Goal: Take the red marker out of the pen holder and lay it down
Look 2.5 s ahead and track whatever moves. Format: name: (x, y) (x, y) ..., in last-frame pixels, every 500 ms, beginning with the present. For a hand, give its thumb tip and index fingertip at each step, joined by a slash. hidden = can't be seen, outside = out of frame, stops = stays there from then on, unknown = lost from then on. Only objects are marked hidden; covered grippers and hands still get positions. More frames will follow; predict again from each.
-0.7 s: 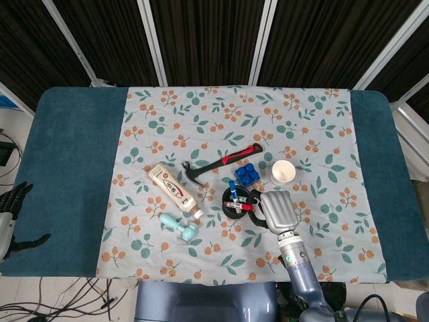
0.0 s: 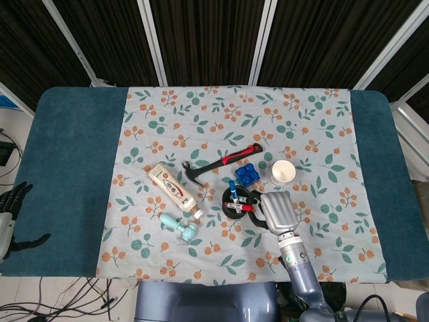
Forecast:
red marker: (239, 206) (239, 207) (249, 194) (297, 191) (298, 207) (303, 216)
right robot hand: (250, 211)/(249, 204) (249, 212)/(249, 205) (264, 201)/(265, 194) (307, 198)/(309, 191) (307, 208)/(312, 185) (327, 223)/(335, 180)

